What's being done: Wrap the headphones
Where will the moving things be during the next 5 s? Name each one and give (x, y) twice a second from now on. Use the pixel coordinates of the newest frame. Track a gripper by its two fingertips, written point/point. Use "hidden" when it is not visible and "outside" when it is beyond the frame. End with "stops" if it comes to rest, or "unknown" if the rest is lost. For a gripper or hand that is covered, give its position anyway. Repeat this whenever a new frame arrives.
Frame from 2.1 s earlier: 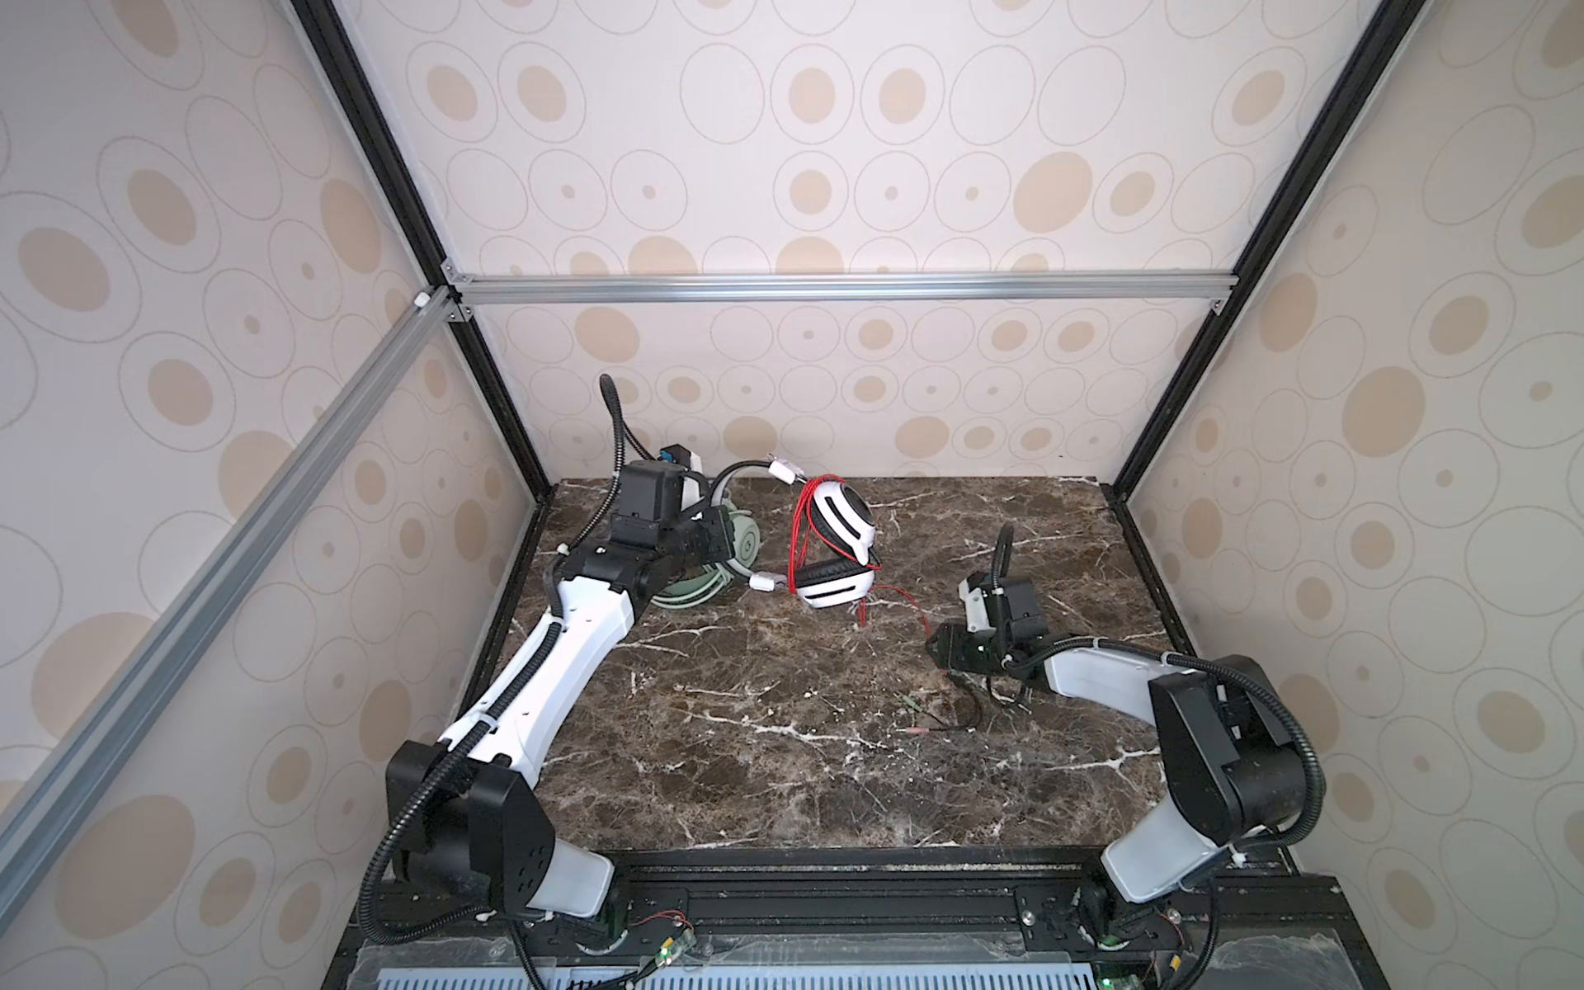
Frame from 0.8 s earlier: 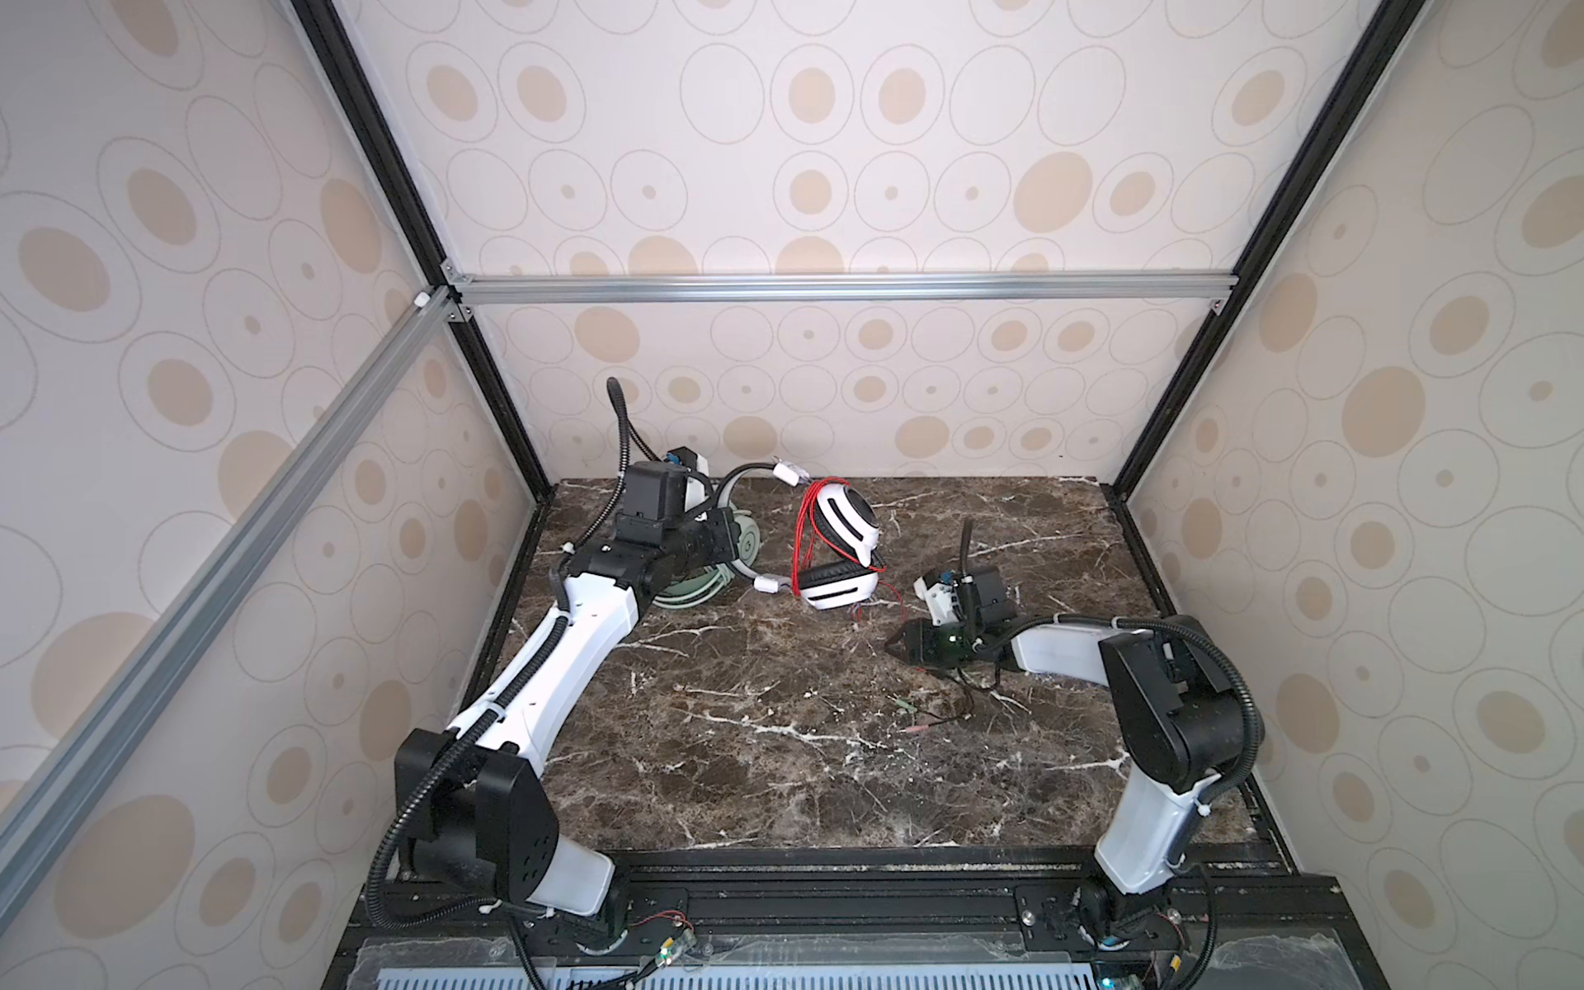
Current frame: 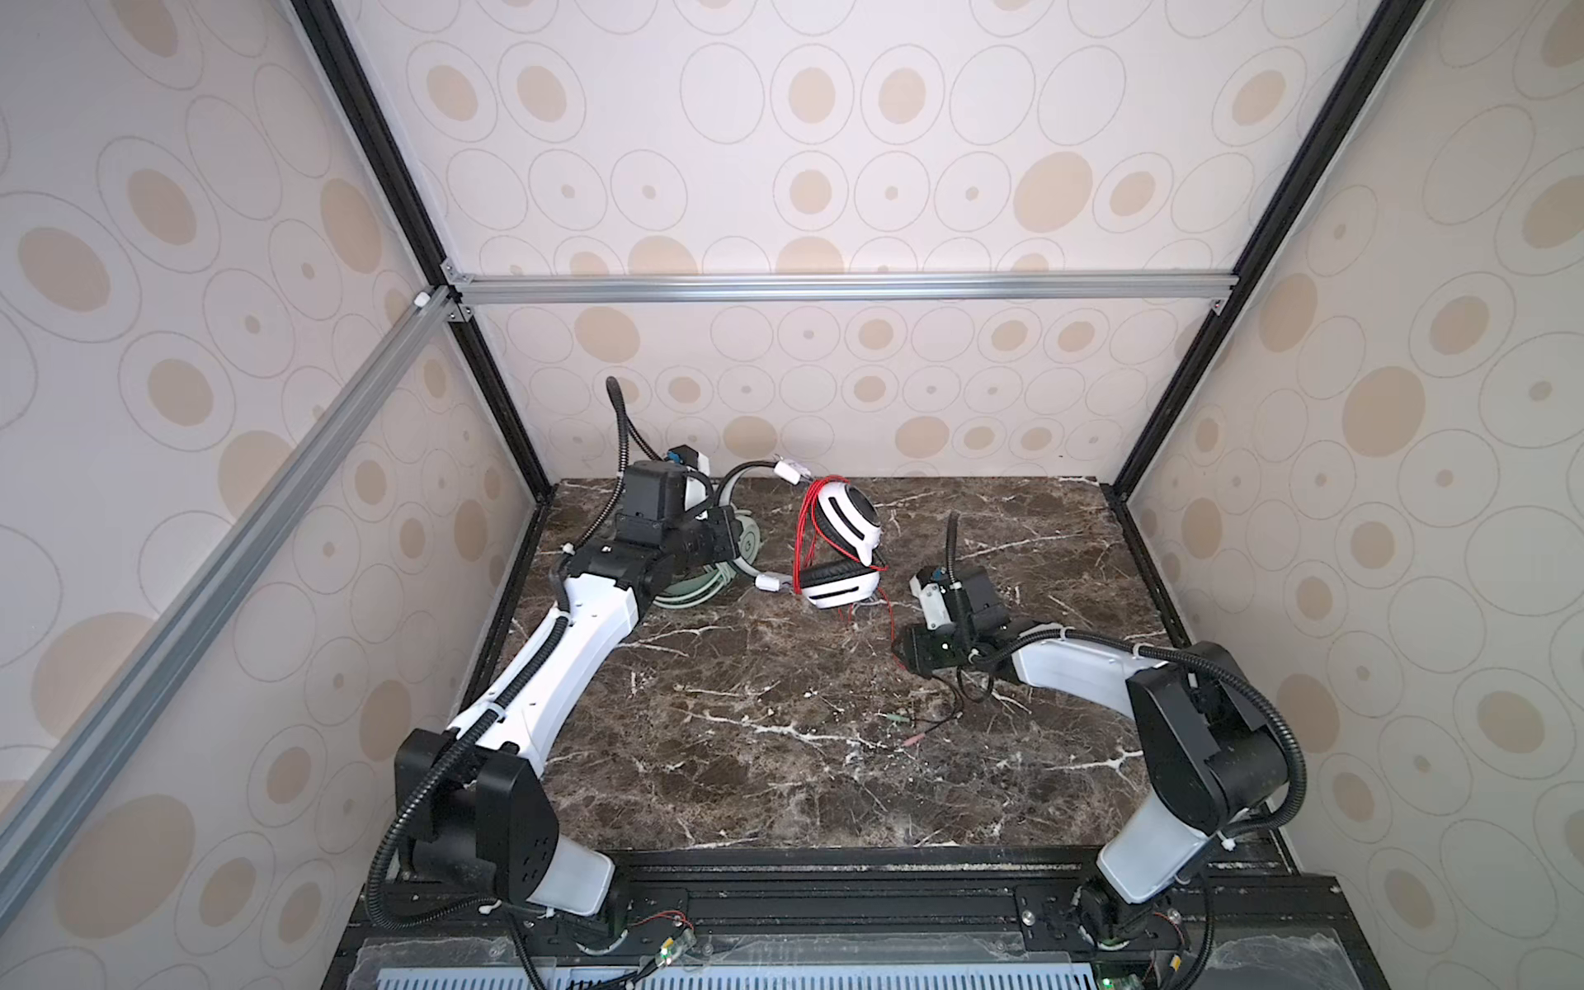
robot's right gripper: (893, 649)/(919, 646) (897, 657)/(925, 650) (902, 604)/(913, 602) (880, 614)/(912, 606) (824, 643)/(849, 636) (836, 611)/(859, 610) (830, 602)/(837, 602) (872, 642)/(877, 639) (872, 654)/(900, 640) (827, 650)/(849, 642) (826, 616)/(829, 616)

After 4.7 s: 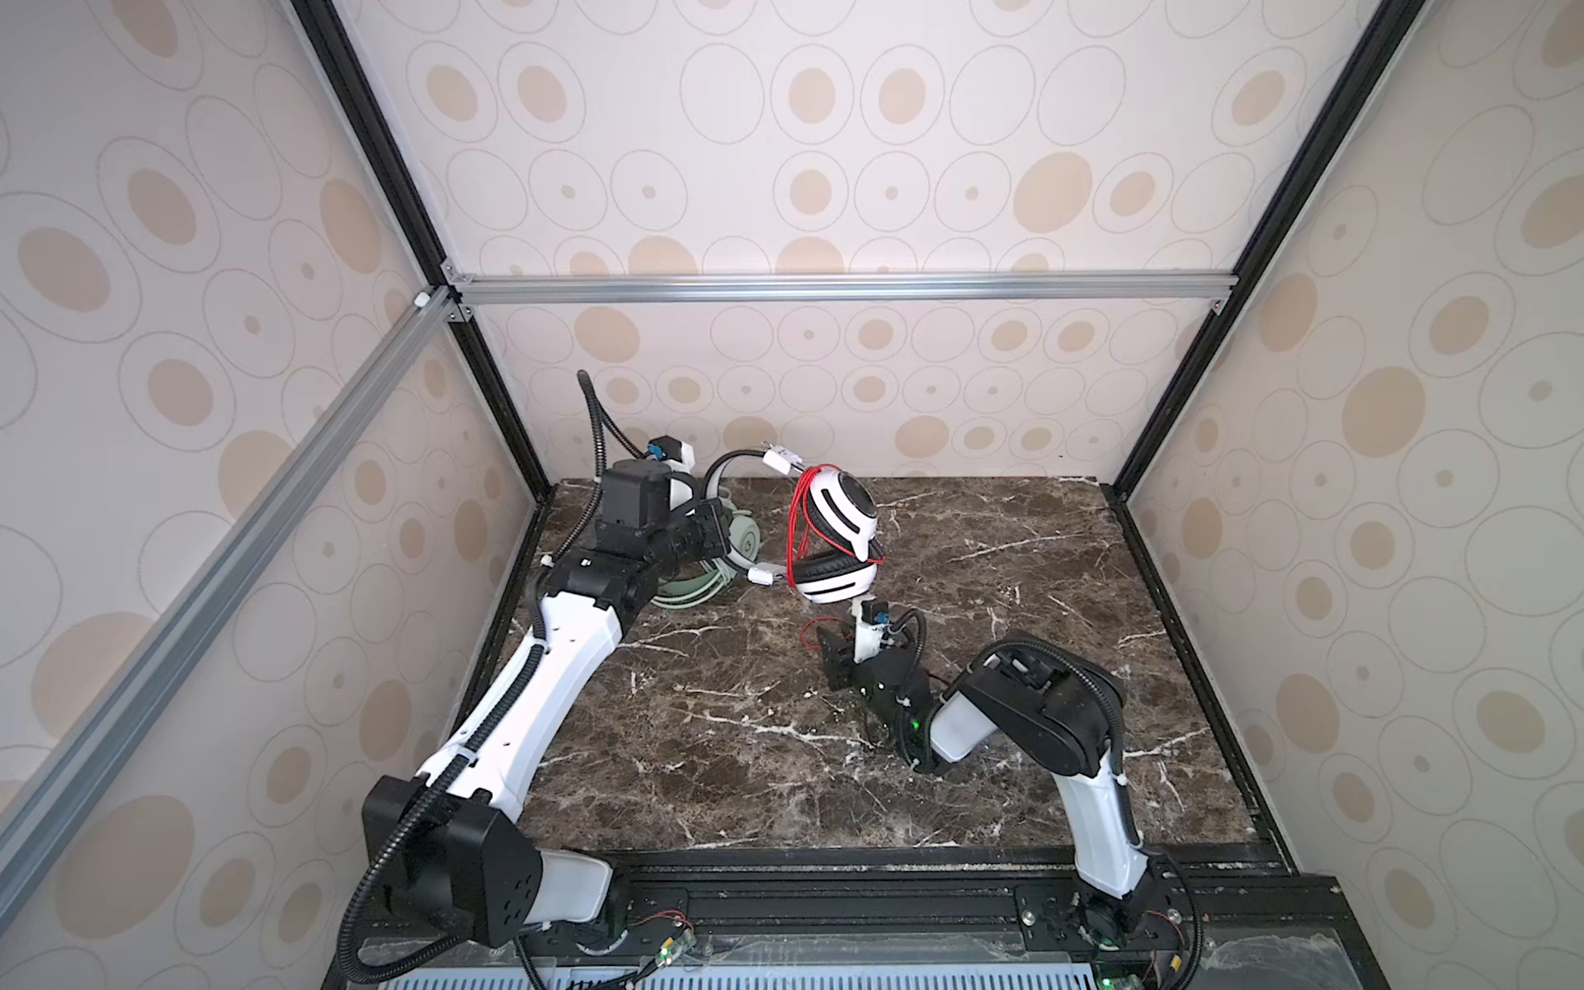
robot's right gripper: (818, 630)/(839, 625) (842, 635)/(844, 635) (807, 664)/(809, 662) (786, 585)/(787, 584) (761, 557)/(766, 548) (853, 464)/(880, 443) (891, 438)/(923, 419) (962, 412)/(996, 409) (879, 530)/(909, 520) (872, 613)/(898, 602) (861, 657)/(886, 635)

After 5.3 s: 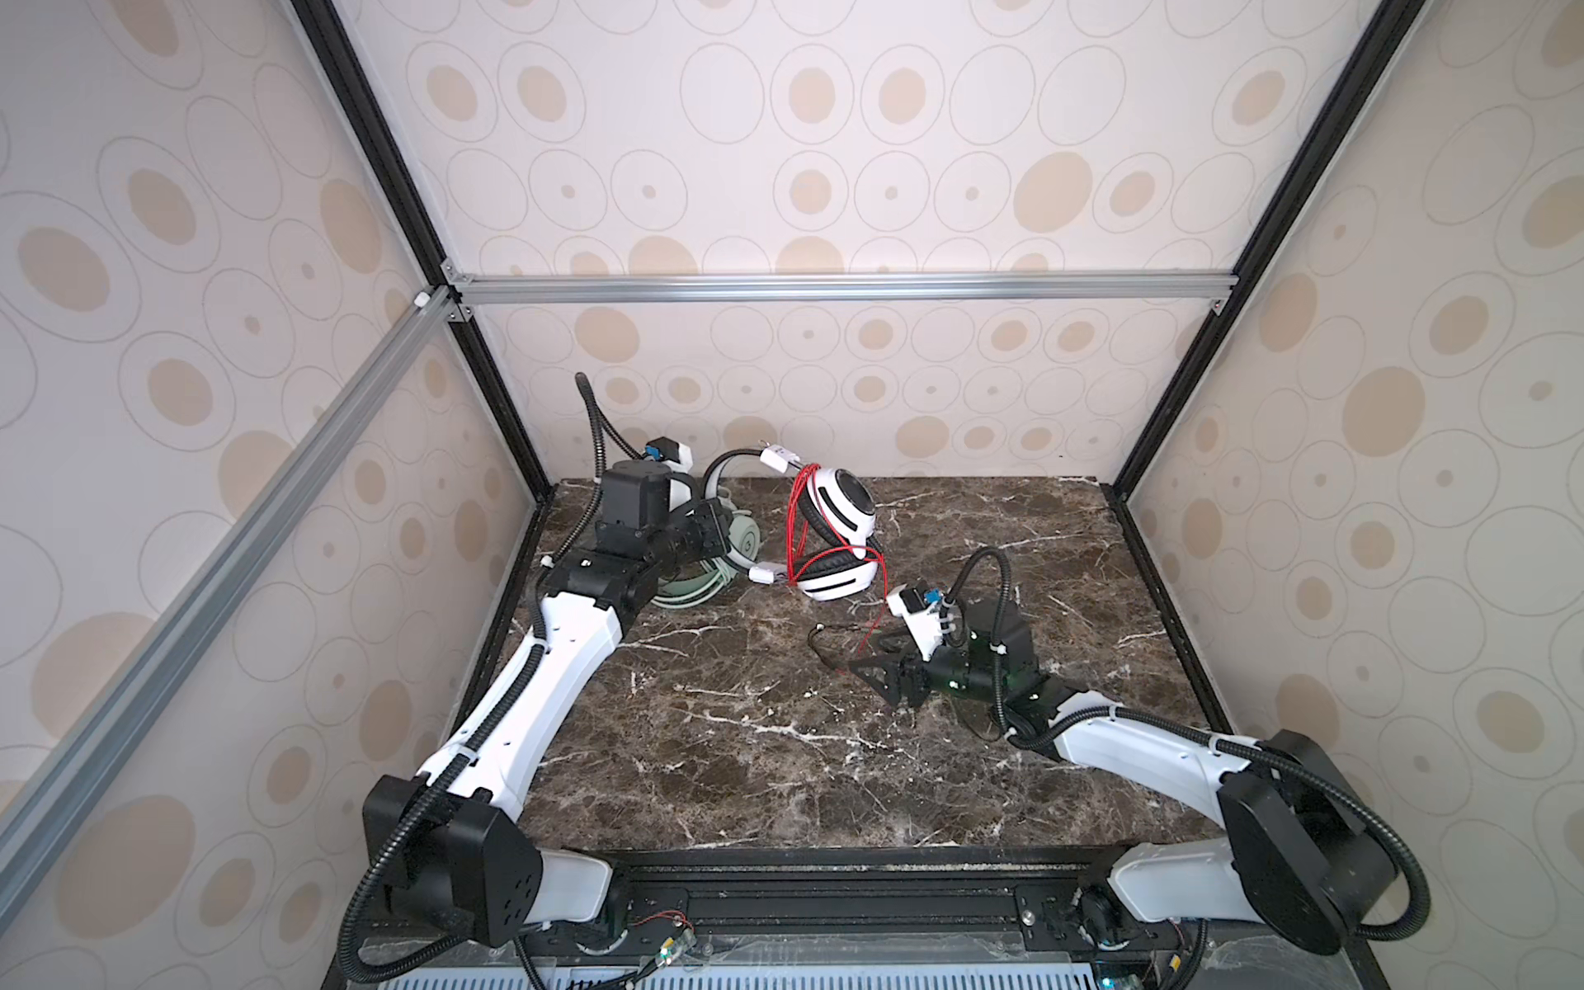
robot's right gripper: (850, 665)/(872, 641) (857, 638)/(868, 630) (835, 628)/(837, 625) (867, 575)/(869, 572) (859, 647)/(890, 619) (821, 631)/(848, 611) (794, 594)/(813, 577) (786, 579)/(801, 567) (772, 586)/(786, 577) (775, 585)/(786, 579) (797, 609)/(798, 608)

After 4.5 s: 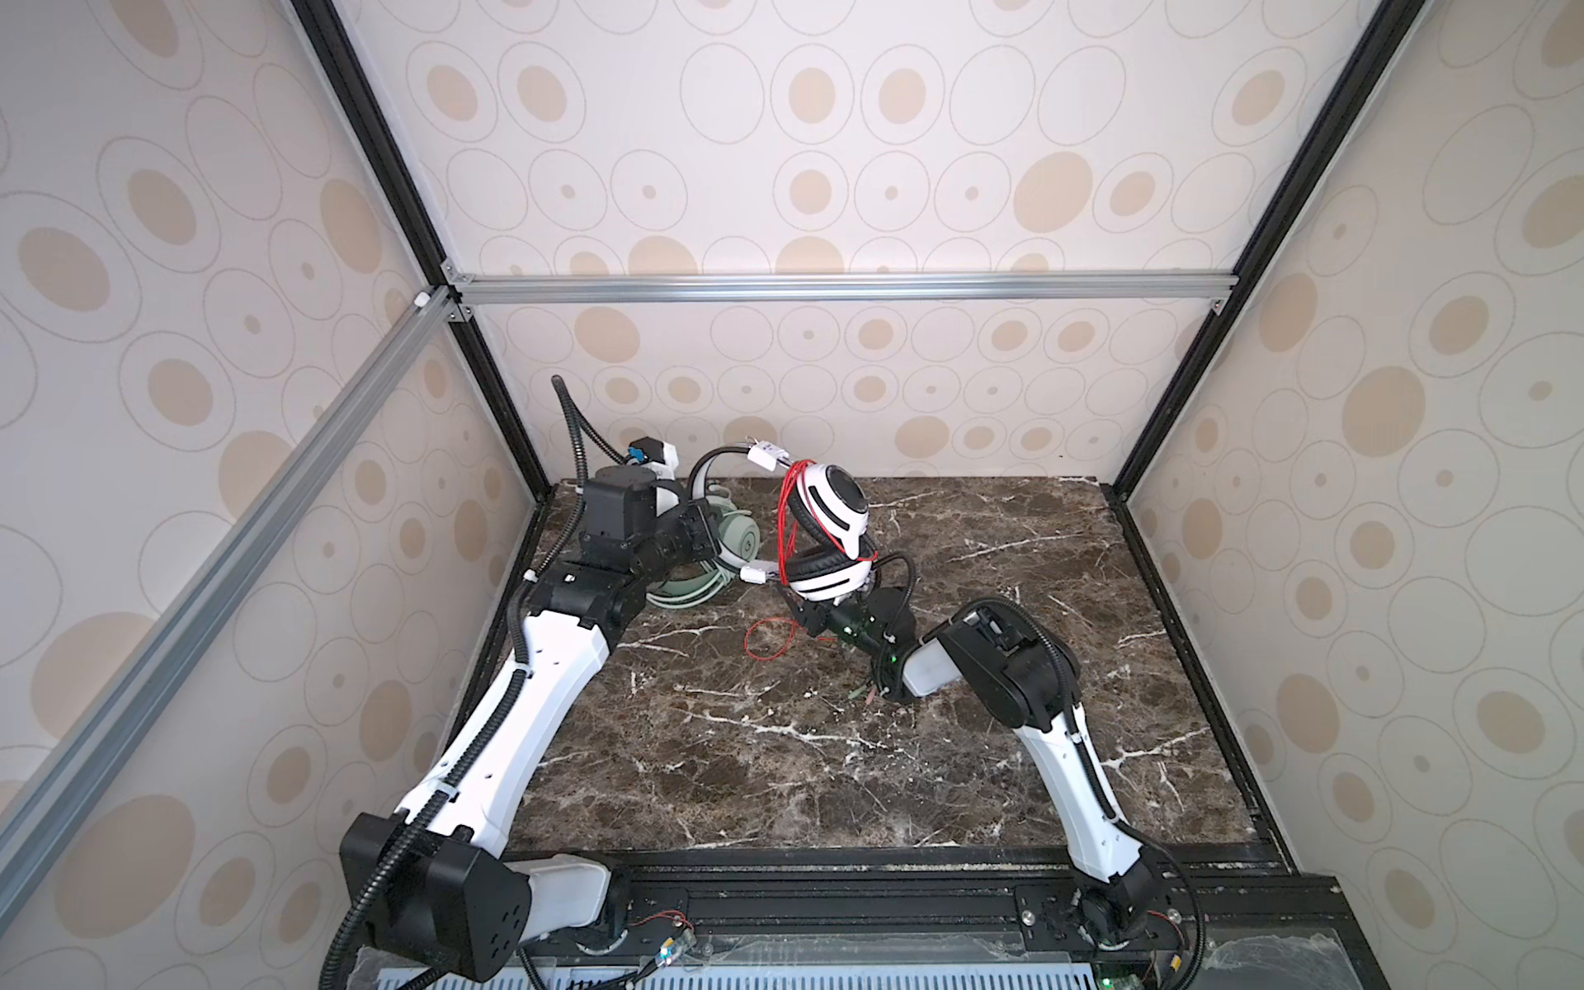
robot's right gripper: (776, 586)/(786, 580) (800, 611)/(801, 610) (853, 580)/(855, 578) (893, 589)/(895, 587) (982, 425)/(985, 423) (904, 571)/(906, 569) (846, 466)/(848, 463) (879, 405)/(881, 402) (897, 455)/(899, 453) (874, 507)/(880, 505) (879, 593)/(910, 580)

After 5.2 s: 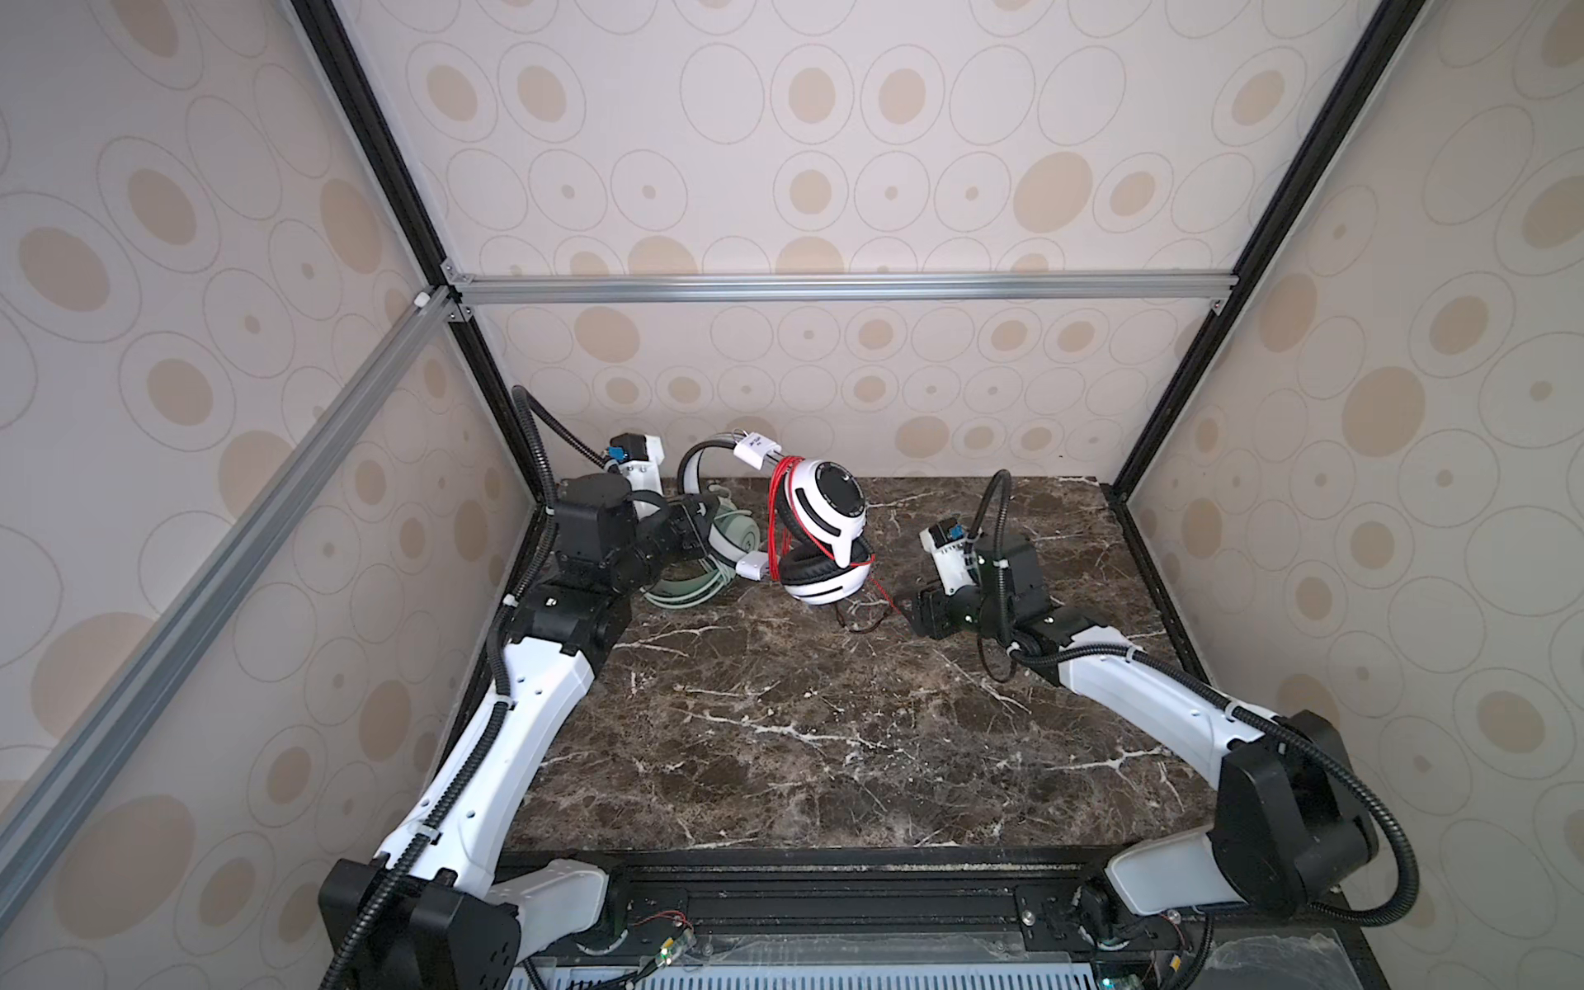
white and black headphones with red cable: (797, 525) (797, 525) (797, 525) (797, 525) (797, 525) (797, 527) (797, 527) (793, 524) (782, 515) (760, 507) (792, 532)
robot's left gripper: (711, 500)/(714, 499) (710, 502)/(714, 501) (710, 502)/(714, 501) (710, 502)/(714, 501) (710, 502)/(714, 501) (709, 502)/(713, 501) (708, 502)/(712, 501) (706, 502)/(709, 500) (691, 504)/(695, 502) (667, 515)/(670, 513) (697, 514)/(702, 514)
robot's right gripper: (895, 600)/(928, 587) (943, 636)/(985, 629) (954, 598)/(991, 600) (908, 535)/(911, 535) (828, 571)/(846, 561) (830, 592)/(844, 578) (794, 594)/(805, 579) (783, 594)/(785, 591) (757, 685)/(759, 682) (764, 648)/(766, 645) (840, 555)/(842, 552)

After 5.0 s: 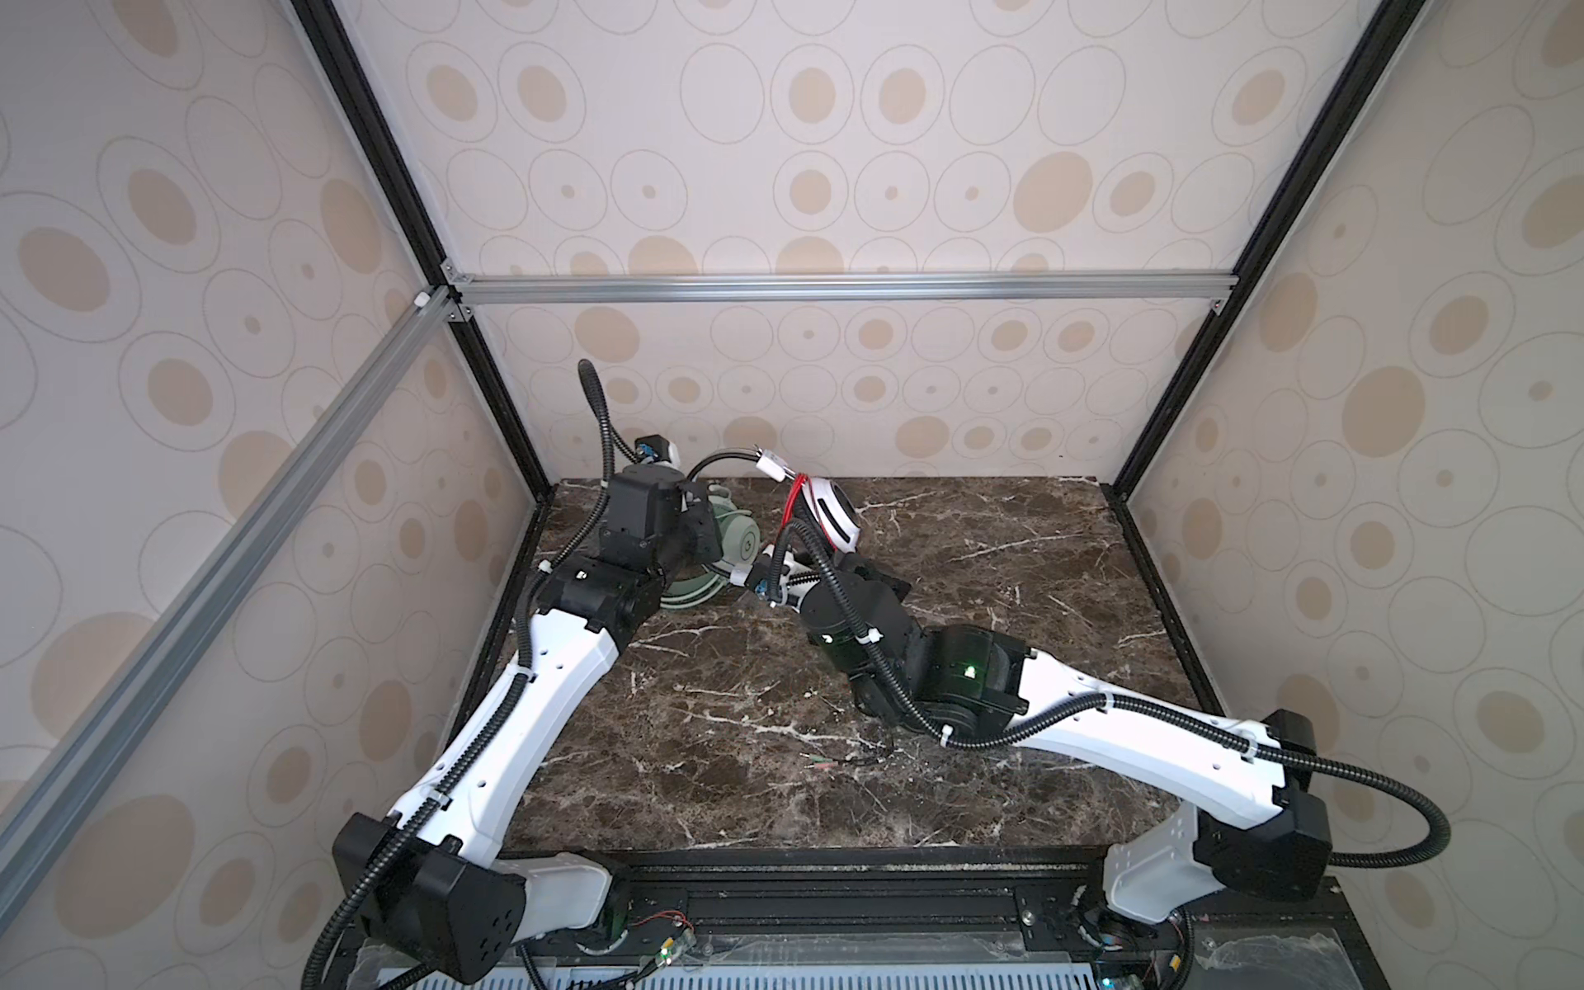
white and black headphones with red cable: (792, 532) (829, 573) (841, 582) (807, 554) (754, 513) (757, 515) (757, 515) (757, 515) (741, 509) (757, 509) (768, 513)
robot's left gripper: (697, 514)/(702, 514) (743, 526)/(748, 527) (764, 529)/(768, 531) (733, 517)/(738, 517) (664, 497)/(668, 496) (668, 496)/(672, 495) (668, 496)/(672, 495) (668, 496)/(672, 495) (652, 512)/(656, 510) (666, 524)/(670, 522) (672, 521)/(676, 519)
robot's right gripper: (840, 556)/(842, 552) (881, 540)/(882, 537) (887, 529)/(896, 517) (901, 576)/(928, 561) (880, 604)/(904, 592) (799, 630)/(820, 617) (783, 619)/(803, 614) (795, 633)/(797, 633) (777, 710)/(780, 706) (785, 690)/(787, 684) (791, 697)/(793, 691)

